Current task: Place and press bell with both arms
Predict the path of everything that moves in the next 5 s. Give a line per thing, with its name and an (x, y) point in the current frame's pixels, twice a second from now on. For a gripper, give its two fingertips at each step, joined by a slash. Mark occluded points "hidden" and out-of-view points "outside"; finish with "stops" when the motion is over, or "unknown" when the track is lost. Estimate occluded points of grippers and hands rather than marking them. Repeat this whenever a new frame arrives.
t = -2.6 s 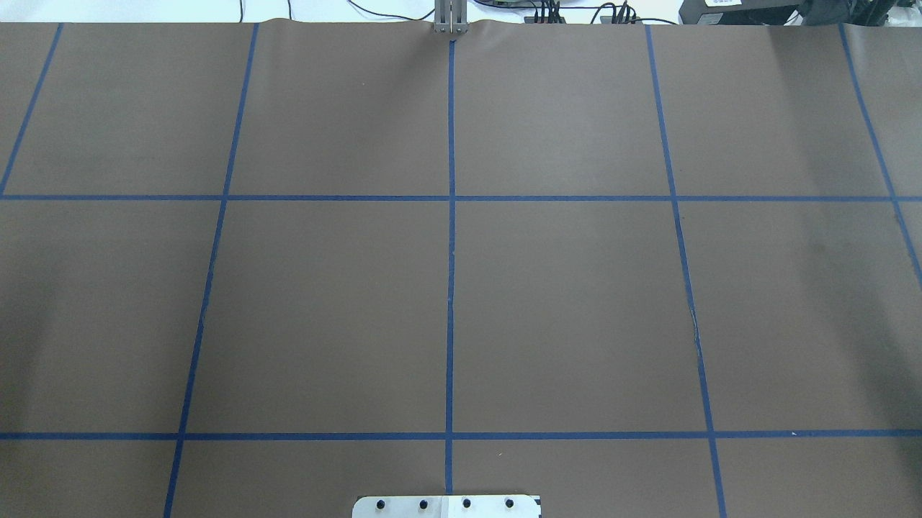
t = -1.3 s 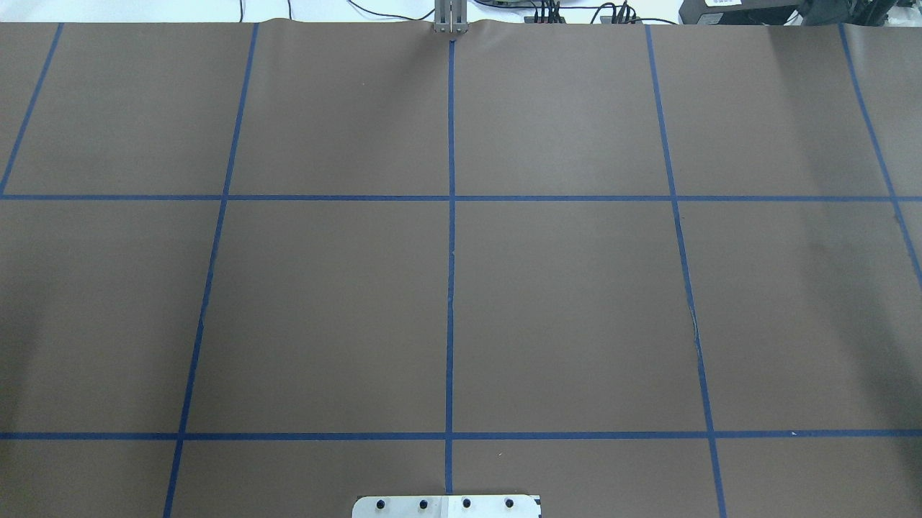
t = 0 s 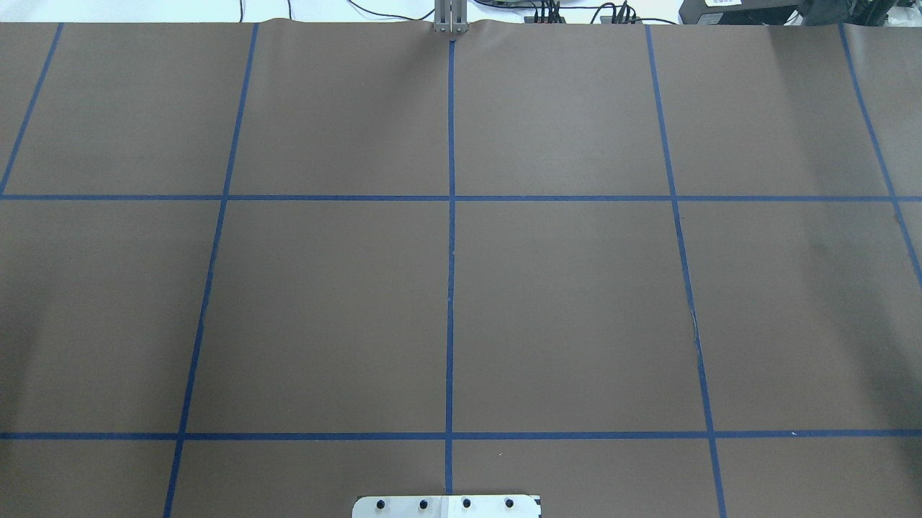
light blue bell: hidden hidden hidden hidden hidden hidden (9, 409) (143, 357) (305, 294) (409, 281) (446, 291)
robot's left gripper: outside outside outside outside outside outside outside (120, 311)/(159, 314) (295, 273)/(336, 272) (403, 277)/(442, 273) (427, 291)/(465, 288)

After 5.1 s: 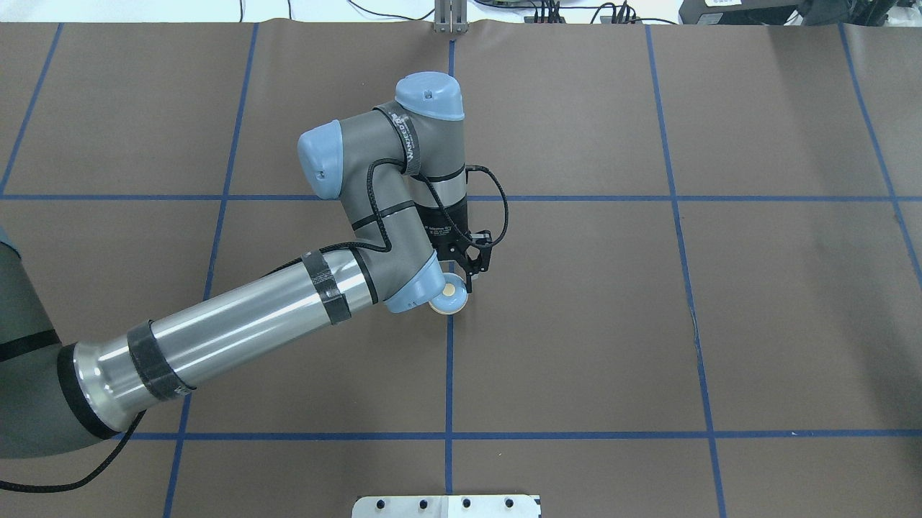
robot's left gripper: (428, 292)/(466, 289) (429, 295)/(472, 293) (419, 262)/(474, 257) (337, 222)/(396, 214) (199, 223)/(258, 218) (74, 226)/(131, 231) (10, 232)/(70, 241) outside/(53, 248) outside/(48, 248) stops
robot's right gripper: outside outside (921, 247)/outside (837, 209)/(885, 208) (649, 213)/(697, 220) (515, 266)/(530, 268) (465, 276)/(465, 276) (449, 289)/(449, 289) (448, 289)/(448, 289) (448, 281)/(448, 281) (533, 251)/(533, 251)

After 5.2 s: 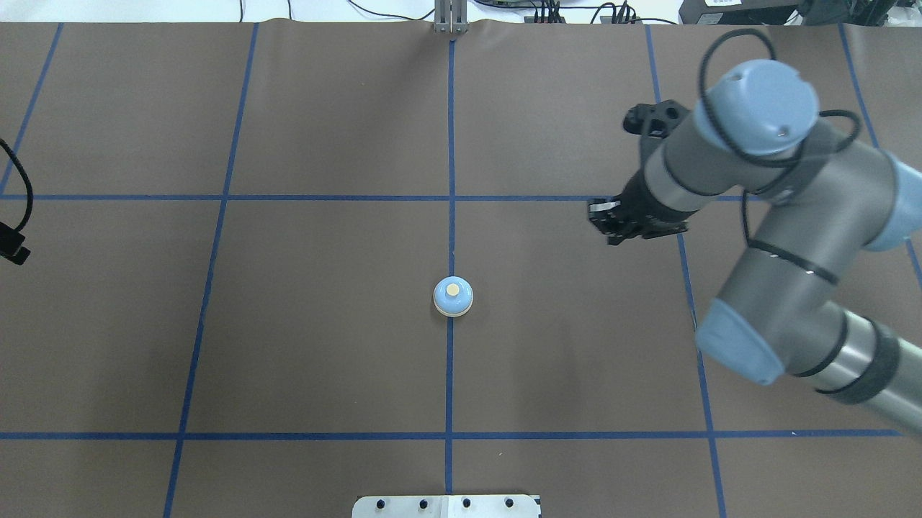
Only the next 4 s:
robot's left gripper: outside/(21, 257) outside outside outside outside outside outside outside outside
robot's right gripper: (610, 239)/(610, 239) (819, 213)/(819, 213) outside outside outside outside outside outside outside

